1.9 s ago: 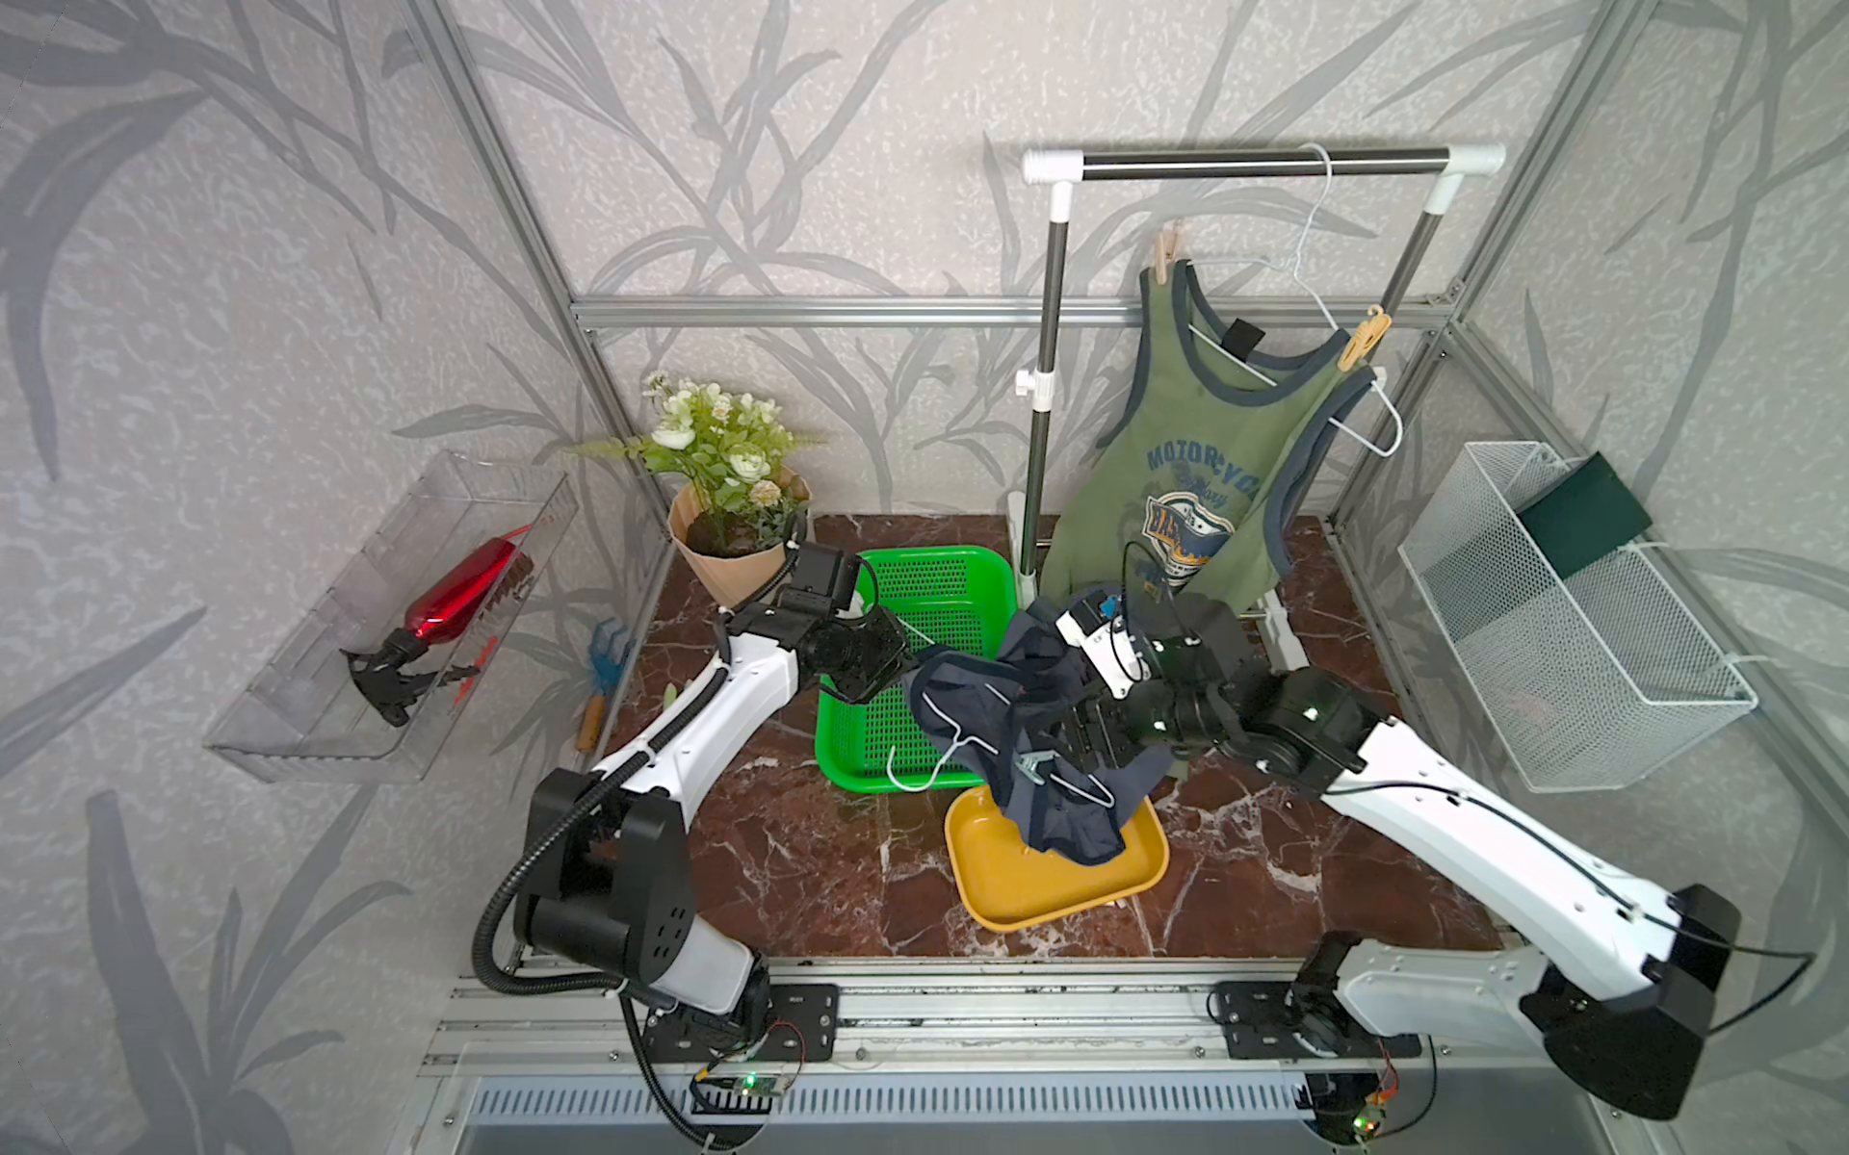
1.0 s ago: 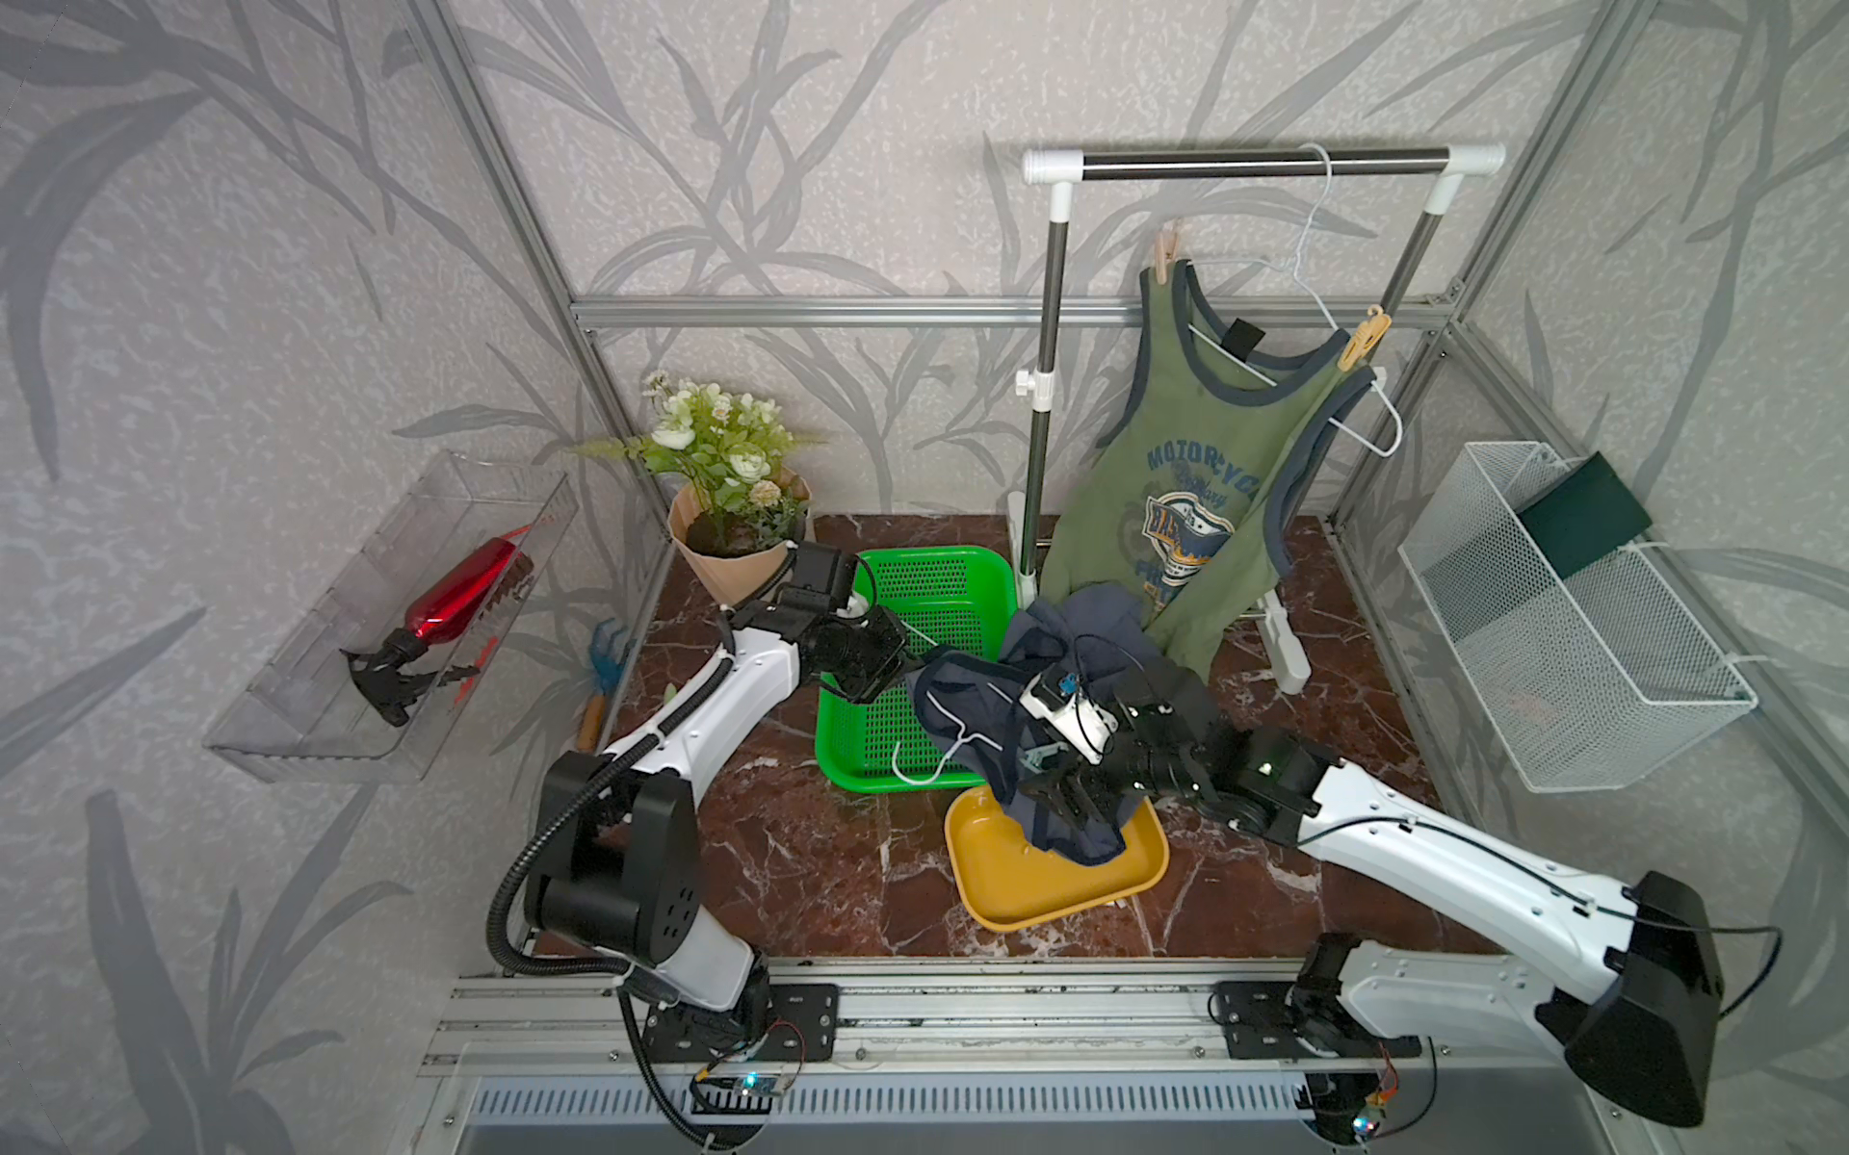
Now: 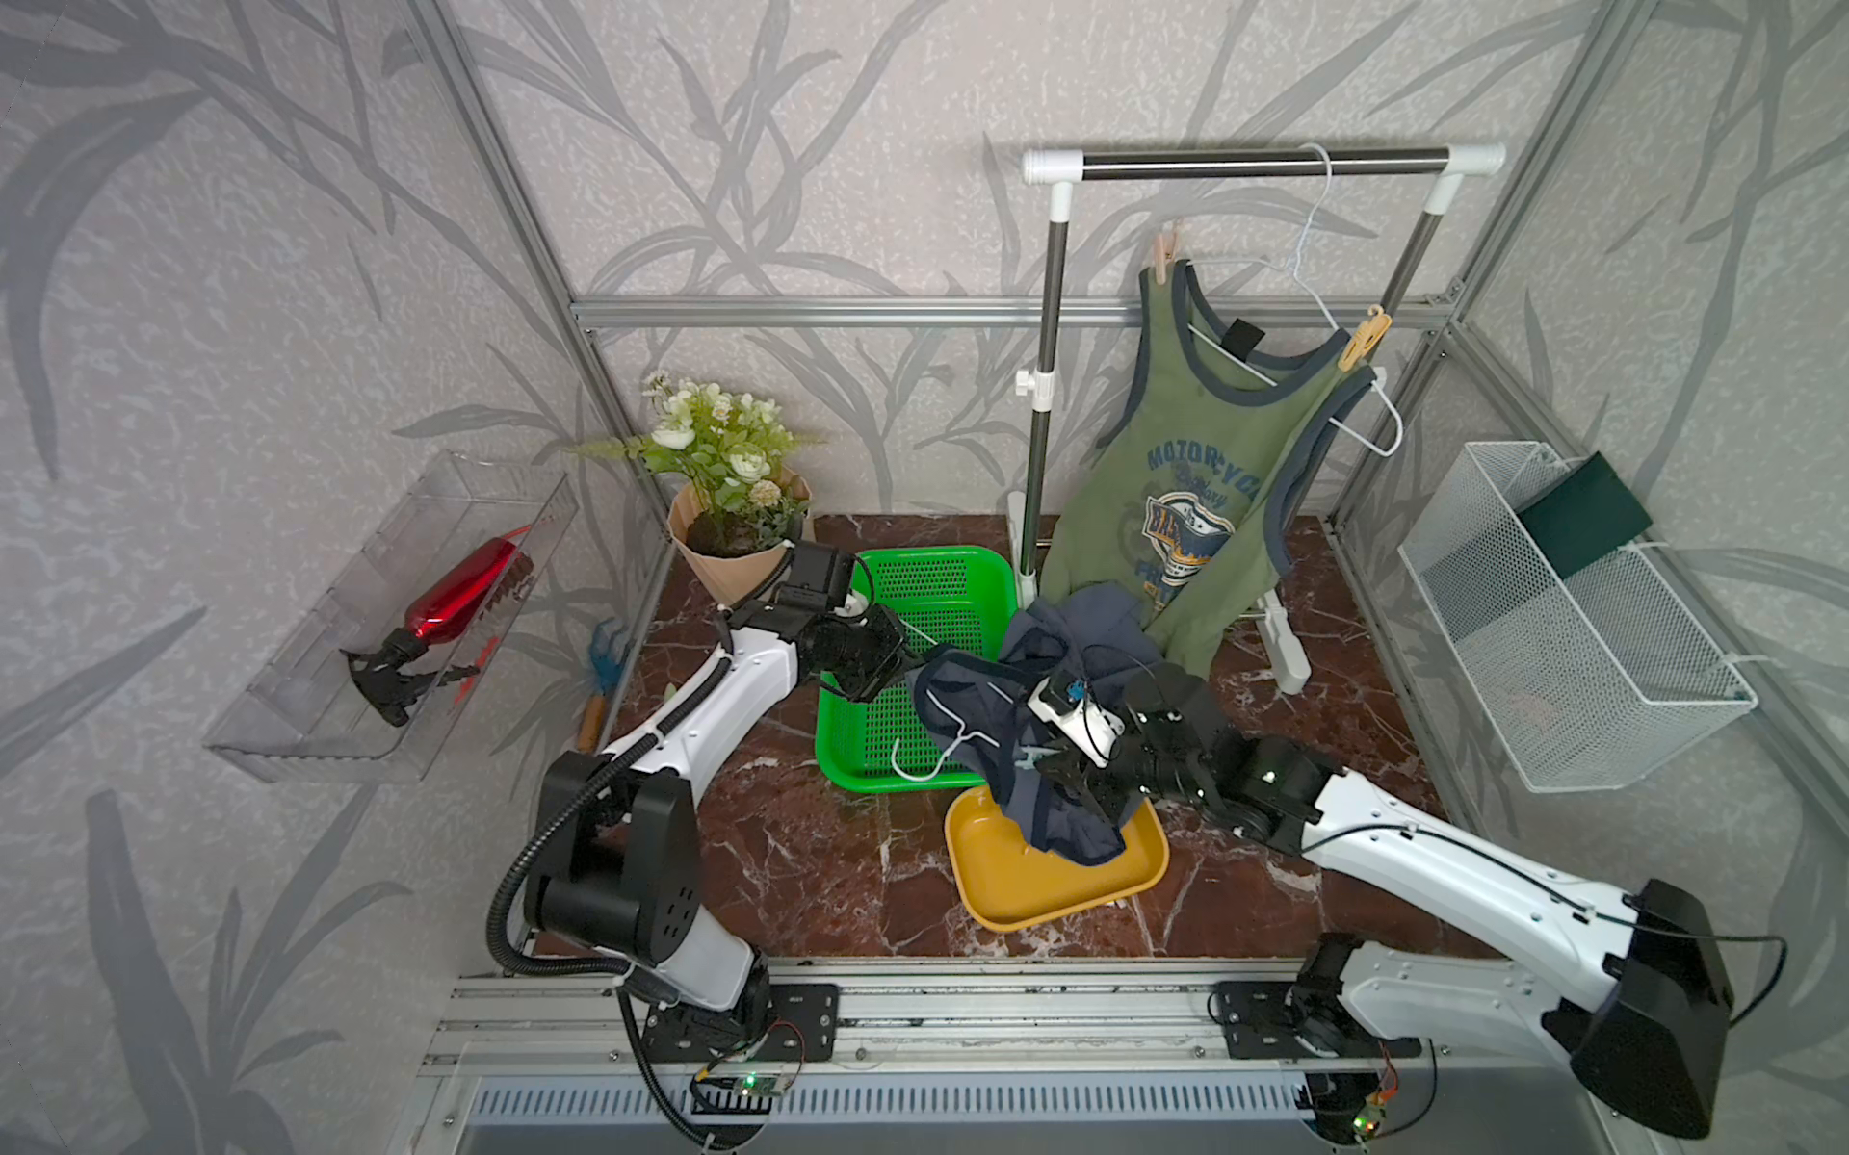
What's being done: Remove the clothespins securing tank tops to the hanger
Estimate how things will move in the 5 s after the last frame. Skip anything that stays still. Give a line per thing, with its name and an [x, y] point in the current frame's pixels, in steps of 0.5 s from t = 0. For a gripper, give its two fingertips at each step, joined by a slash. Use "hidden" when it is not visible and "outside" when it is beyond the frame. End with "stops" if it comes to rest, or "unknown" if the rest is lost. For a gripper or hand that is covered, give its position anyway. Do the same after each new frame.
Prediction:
white wire hanger: [988, 728] [985, 725] [985, 722] [985, 722] [985, 717] [987, 713] [984, 710] [976, 703] [974, 693] [968, 677] [961, 648]
blue clothespin: [1034, 757] [1055, 797] [1040, 878] [1032, 867] stops
robot's left gripper: [920, 664]/[922, 662] [916, 661]/[917, 659] [915, 659]/[916, 657] [915, 657]/[917, 655] [919, 649]/[921, 647] [922, 644]/[924, 642] [921, 642]/[923, 640] [918, 642]/[919, 640] [914, 625]/[915, 623] [914, 616]/[915, 614] [863, 610]/[872, 583]
robot's right gripper: [1038, 767]/[1046, 753] [1068, 788]/[1075, 773] [1034, 908]/[1055, 861] [1039, 837]/[1076, 768] [945, 785]/[970, 719] [953, 760]/[975, 704] [962, 771]/[986, 707] [960, 709]/[961, 705] [965, 686]/[967, 683] [964, 676]/[966, 673] [986, 665]/[988, 662]

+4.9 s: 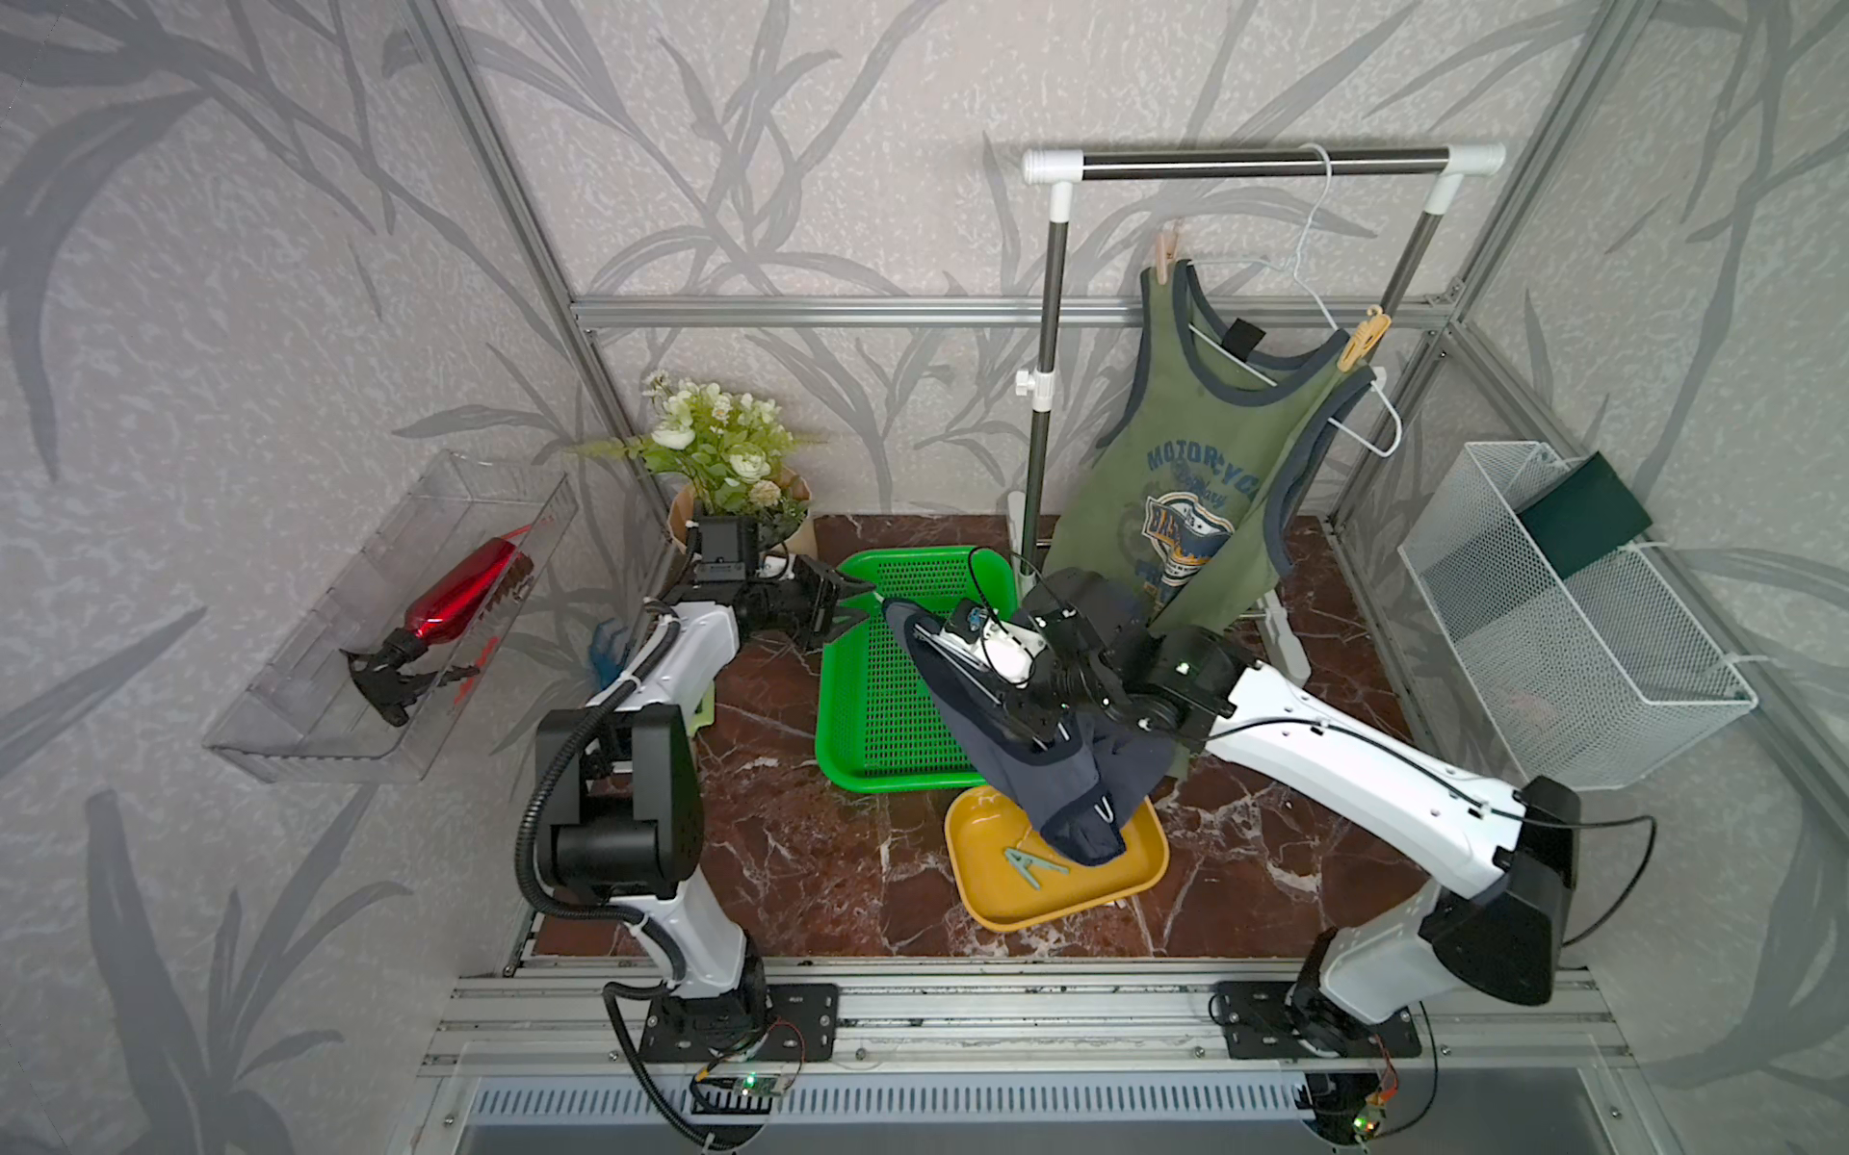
navy tank top: [1054, 719] [1057, 710] [1054, 705] [1057, 705] [1057, 704] [1056, 698] [1044, 677] [1013, 622] [944, 529] [929, 492] [955, 495]
white wire hanger: [962, 658] [959, 621] [933, 595] [942, 592] [942, 592] [960, 600] [1027, 628] [1121, 645] [1150, 637] stops
robot's left gripper: [869, 610]/[876, 585] [852, 593]/[864, 564] [857, 604]/[885, 555] [908, 641]/[940, 602] [927, 640]/[959, 610] [944, 617]/[946, 615] [928, 557]/[929, 556] [926, 447]/[927, 446] [912, 302]/[913, 301] [774, 282]/[775, 280] [942, 341]/[943, 340]
robot's right gripper: [987, 678]/[989, 675] [942, 601]/[944, 598] [909, 576]/[910, 573] [916, 572]/[918, 569] [916, 572]/[918, 569] [922, 577]/[924, 574] [1053, 604]/[1055, 601] [1130, 633]/[1132, 630] [1170, 629]/[1173, 626] [1166, 634]/[1168, 631] [1141, 639]/[1144, 637]

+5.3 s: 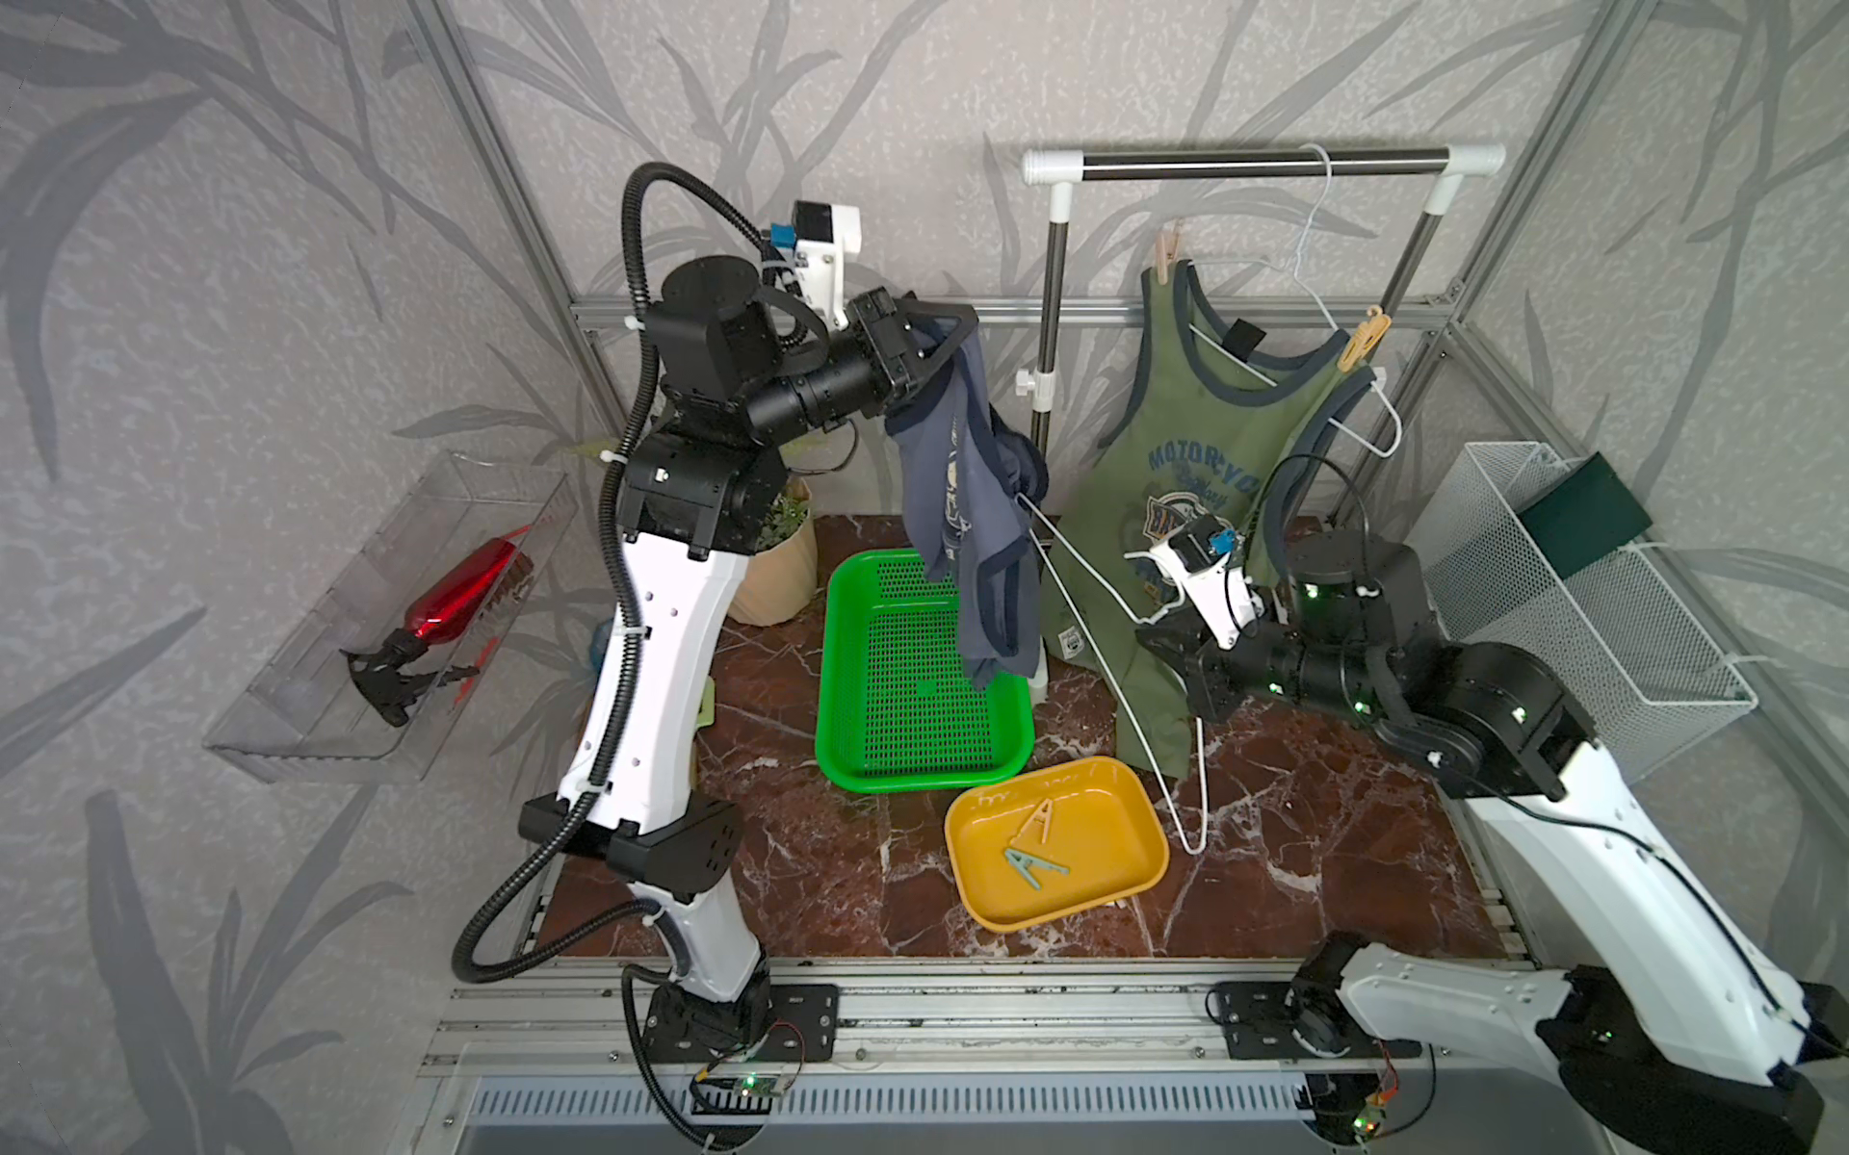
navy tank top: [971, 497] [953, 653] [942, 676] stops
white wire hanger: [1133, 644] [1173, 609] [1144, 375] [1121, 338] [1115, 444] [1149, 530] [1146, 570] [1142, 564] [1147, 549] [1138, 534] [1161, 398]
robot's left gripper: [969, 315]/[970, 313] [920, 537]/[922, 537] [889, 590]/[937, 562] [924, 589]/[977, 574] [985, 573]/[1043, 575] [1050, 588]/[1082, 568] [1114, 564]/[1115, 561] [1114, 556]/[1114, 556] [1106, 539]/[1106, 539] [1102, 534]/[1102, 533] [1016, 564]/[1058, 549]
robot's right gripper: [1139, 635]/[1142, 633] [1177, 592]/[1181, 590] [1158, 365]/[1161, 364] [1140, 312]/[1143, 312] [1136, 415]/[1138, 415] [1177, 531]/[1179, 531] [1168, 564]/[1169, 564] [1156, 575]/[1176, 569] [1147, 661]/[1166, 652] [1130, 679]/[1132, 678] [1156, 551]/[1159, 550]

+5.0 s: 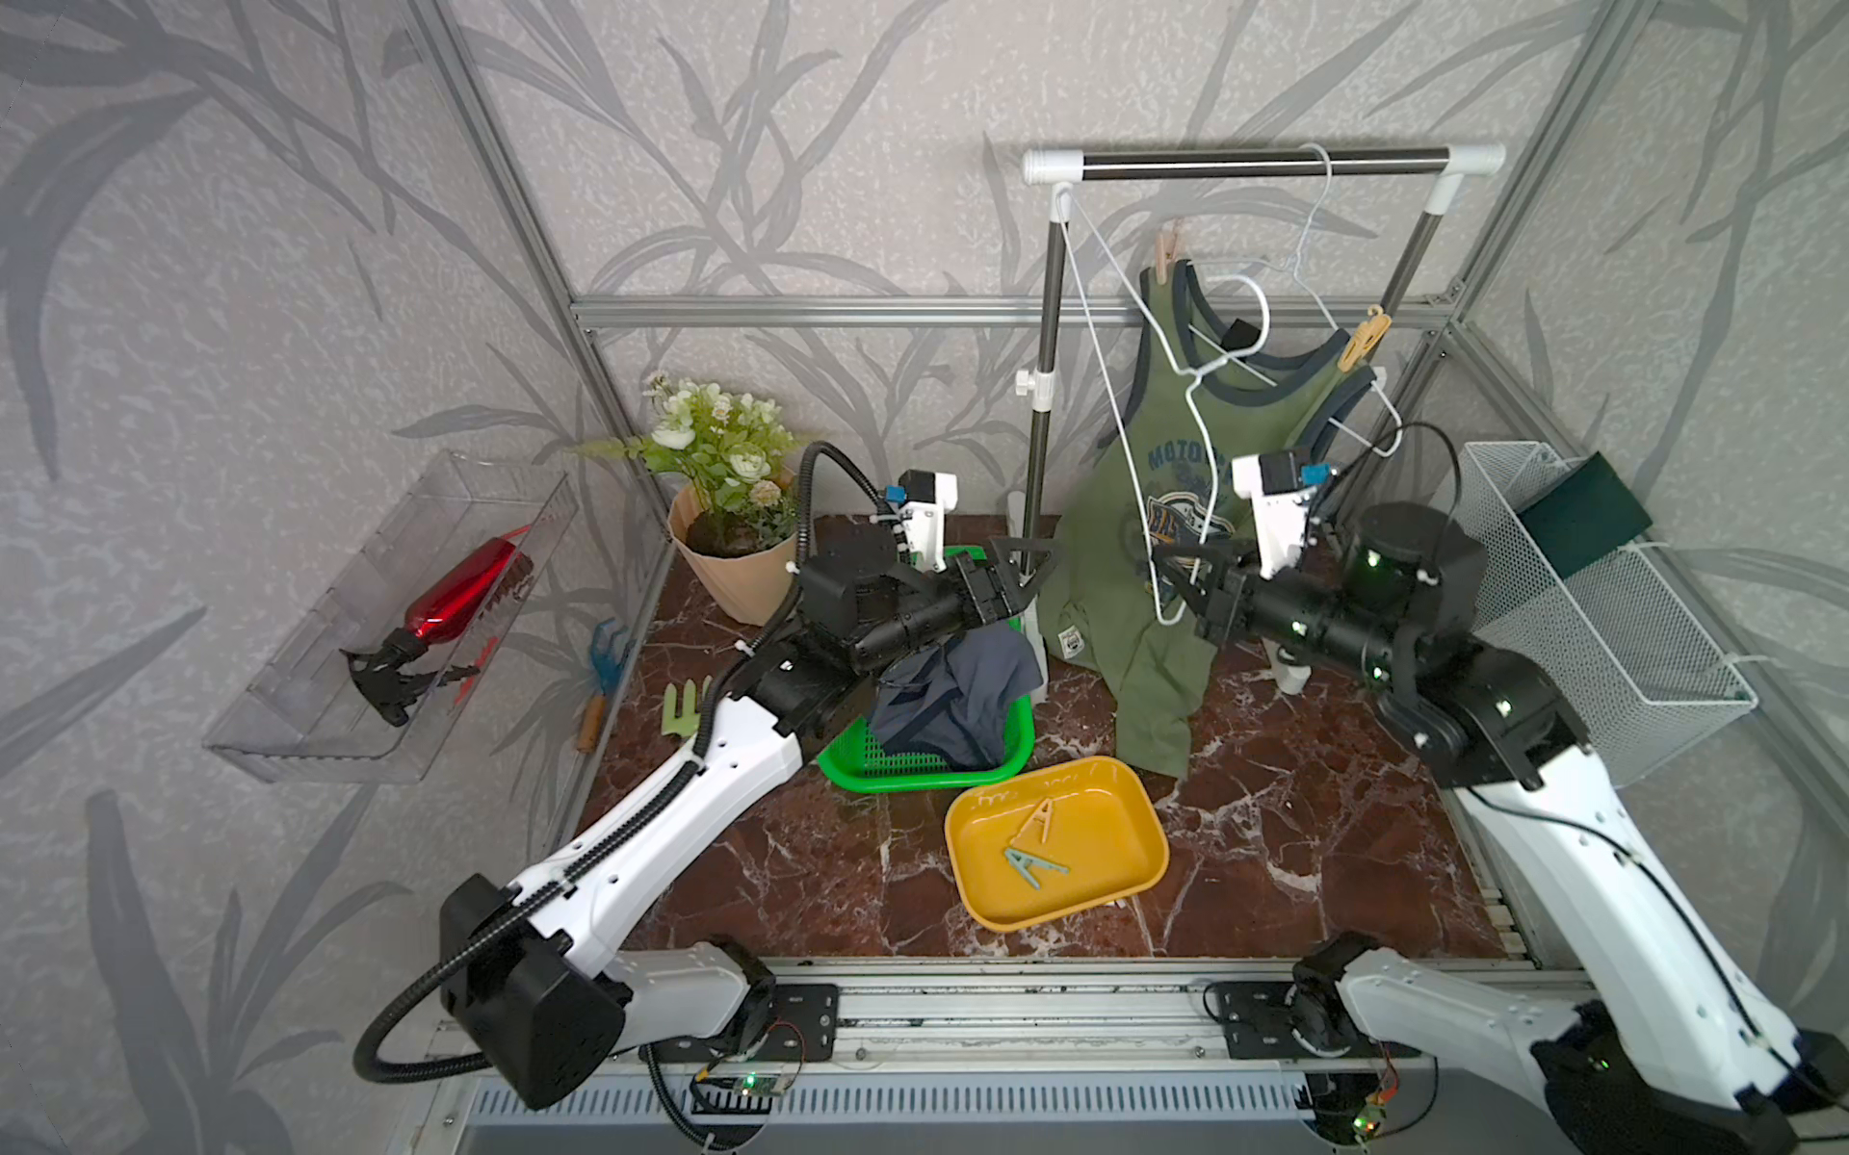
white wire hanger: [1161, 398] [1179, 376] [1192, 352] [1185, 322] [1169, 301] [1130, 305] [1136, 256] [1152, 264] [1157, 280] [1159, 297] [1193, 321]
robot's left gripper: [1016, 564]/[1058, 549] [967, 600]/[1016, 586] [984, 612]/[1030, 596] [985, 614]/[1030, 598] [984, 616]/[1029, 599] [989, 625]/[1033, 607] [988, 634]/[1033, 616] [993, 643]/[1036, 622] [1000, 644]/[1042, 623] stops
robot's right gripper: [1156, 550]/[1159, 550] [1174, 504]/[1176, 504] [1207, 491]/[1210, 491] [1198, 419]/[1202, 419] [1168, 421]/[1170, 421] [1109, 425]/[1112, 424] [1147, 379]/[1150, 379] [1144, 381]/[1146, 381] [1135, 401]/[1137, 402] [1103, 448]/[1137, 449] [1220, 493]/[1276, 480]

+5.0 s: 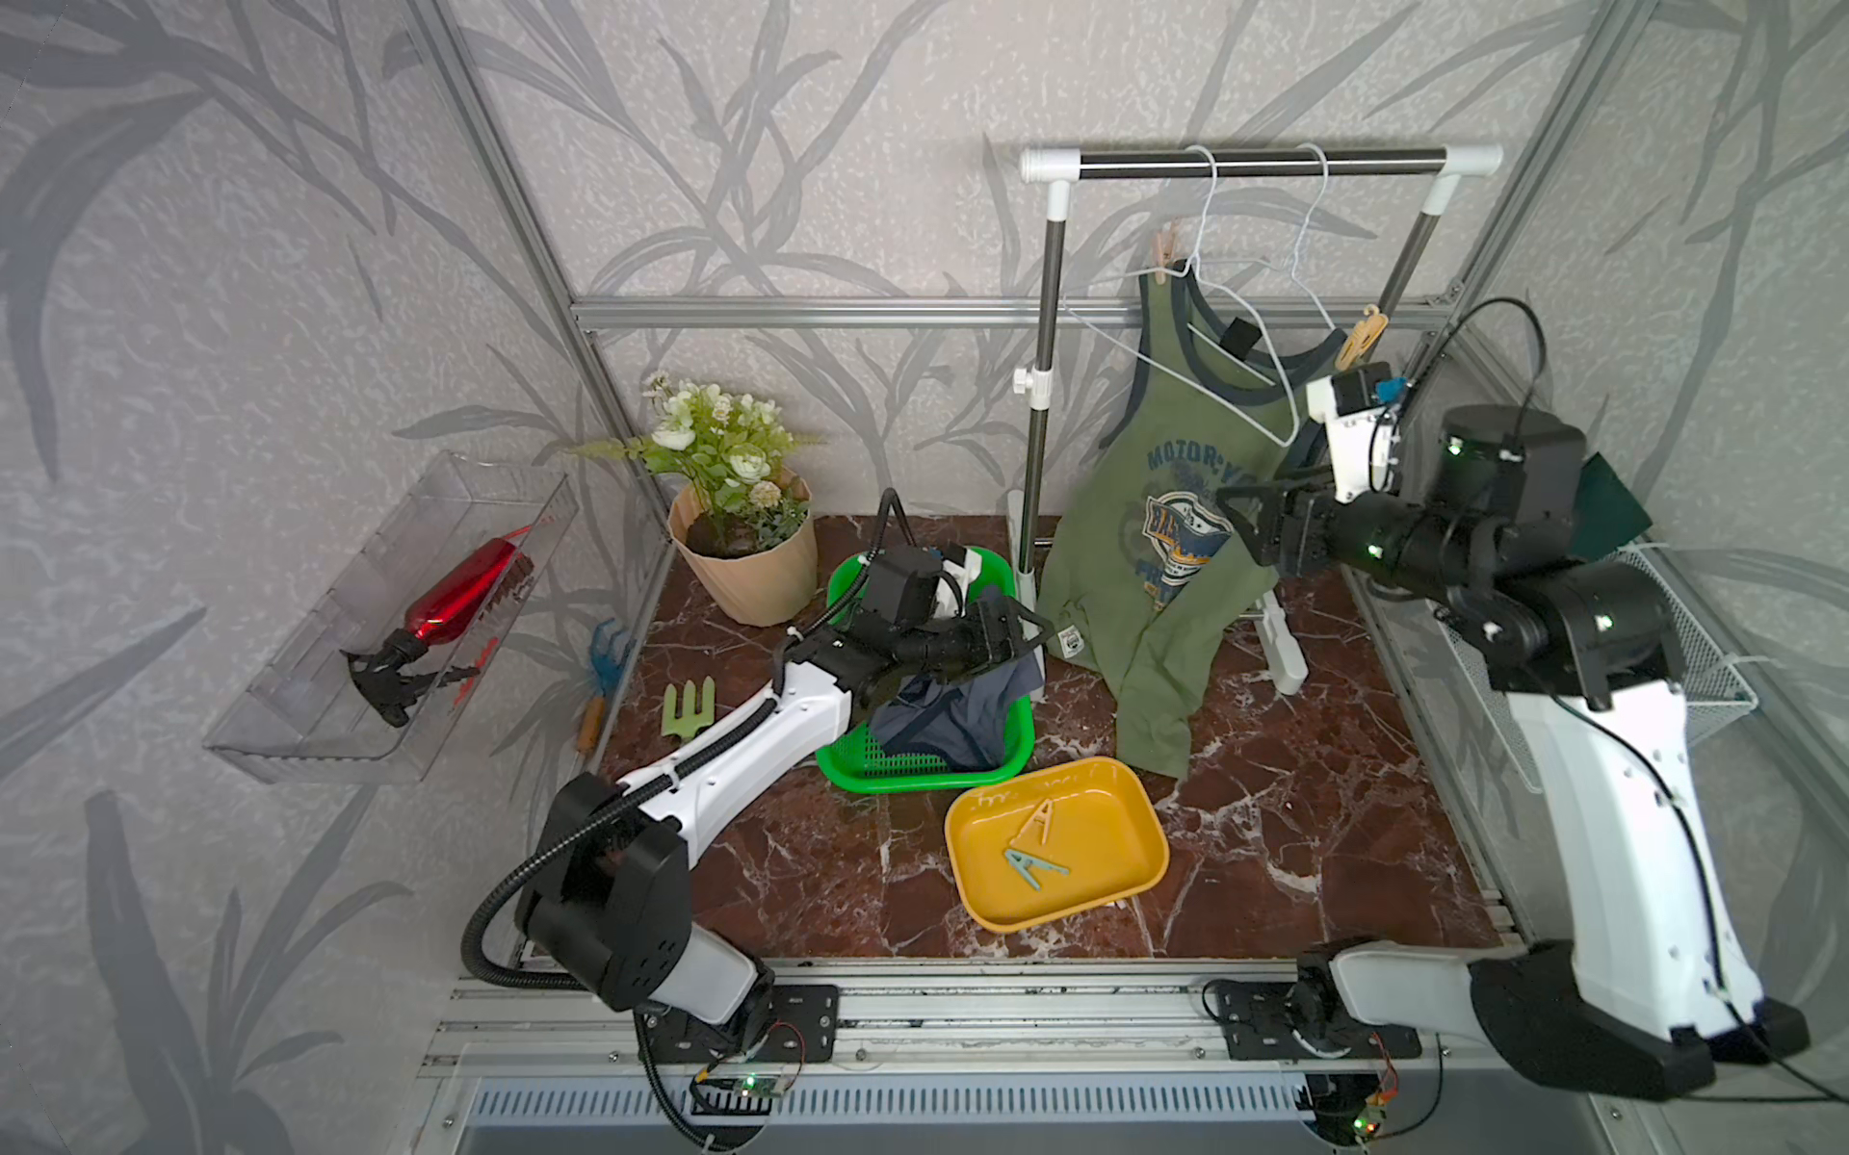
white wire hanger: [1193, 321] [1193, 312] [1195, 312] [1184, 314] [1181, 315] [1190, 317] [1196, 323] [1177, 329] [1158, 327] stops
green printed tank top: [1187, 514] [1187, 514] [1187, 514] [1187, 514] [1183, 512] [1171, 508] [1182, 516] [1220, 556] [1224, 639] [1187, 696] [1164, 719]
white wire hanger: [1294, 335] [1294, 335] [1294, 335] [1294, 335] [1285, 333] [1273, 333] [1299, 336] [1352, 391] [1334, 531] [1257, 627] [1199, 670]
pink clothespin: [1164, 254] [1164, 254] [1164, 254] [1164, 254] [1164, 247] [1164, 236] [1180, 227] [1230, 263] [1204, 400] [1111, 502] [1057, 557]
yellow clothespin: [1364, 338] [1364, 338] [1364, 338] [1364, 336] [1354, 333] [1334, 341] [1373, 356] [1437, 435] [1424, 593] [1350, 691] [1294, 728]
robot's left gripper: [1009, 651]/[1052, 630] [991, 653]/[1038, 637] [978, 662]/[1028, 648] [978, 665]/[1029, 652] [980, 670]/[1030, 656] [982, 673]/[1032, 660] [982, 673]/[1032, 660] [971, 665]/[1022, 655] [958, 633]/[1016, 620] [948, 612]/[1009, 585] [953, 610]/[1012, 580]
robot's right gripper: [1220, 493]/[1277, 480] [1318, 512]/[1398, 509] [1310, 435]/[1383, 438] [1325, 389]/[1401, 391] [1292, 356]/[1342, 355] [1278, 375]/[1294, 374] [1324, 388]/[1343, 387] [1388, 444]/[1410, 442] [1367, 620]/[1387, 617] [1281, 731]/[1294, 725] [1242, 752]/[1252, 746]

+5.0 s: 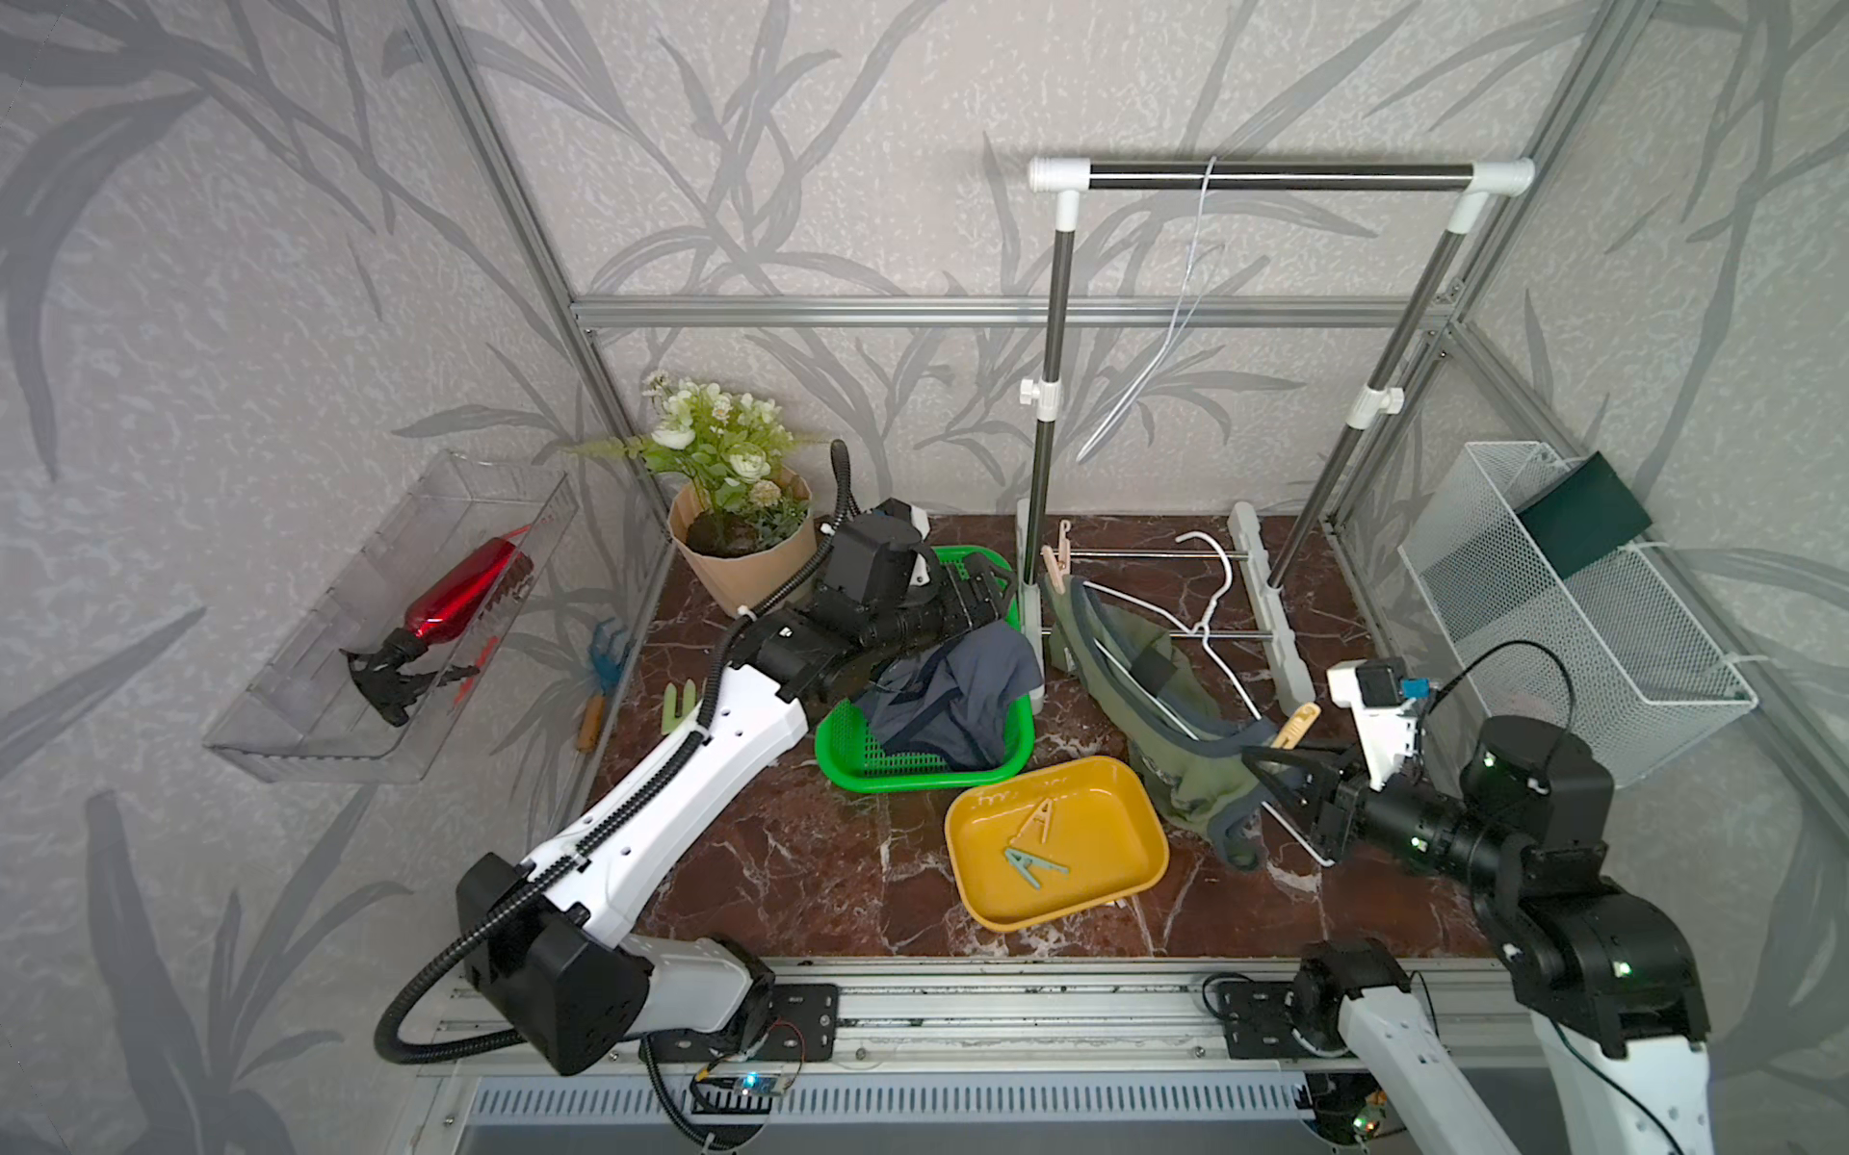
white wire hanger: [1161, 332] [1182, 332] [1190, 332] [1205, 335] [1210, 335] [1208, 335] [1199, 335] [1196, 335] [1189, 335] stops
green printed tank top: [1164, 719] [1112, 733] [1109, 725] [1104, 716] stops
white wire hanger: [1199, 670] [1052, 696] [1011, 702] [1003, 710] [997, 708] [999, 707] [973, 734] [973, 717] [962, 712] [953, 717] [951, 722]
pink clothespin: [1057, 557] [948, 653] [913, 653] [907, 655] [902, 661] [901, 664] [885, 670] hidden hidden hidden hidden
yellow clothespin: [1294, 728] [1150, 725] [1106, 745] hidden hidden hidden hidden [1081, 785] [1065, 790] [1052, 802] [1052, 808]
robot's left gripper: [953, 610]/[1012, 580] [912, 617]/[974, 584] [872, 636]/[933, 599] [887, 641]/[920, 620] [887, 642]/[905, 631] [889, 640]/[901, 633] [866, 654]/[912, 626] [856, 655]/[902, 626] [851, 642]/[890, 612] [846, 632]/[874, 608] [843, 623]/[857, 611]
robot's right gripper: [1242, 752]/[1252, 746] [1126, 758]/[1136, 747] [1092, 768]/[1103, 753] [1082, 768]/[1093, 752] [1094, 764]/[1106, 748] [1098, 765]/[1111, 750] [1068, 791]/[1080, 775] [1077, 777]/[1091, 763] [1059, 779]/[1073, 766] stops

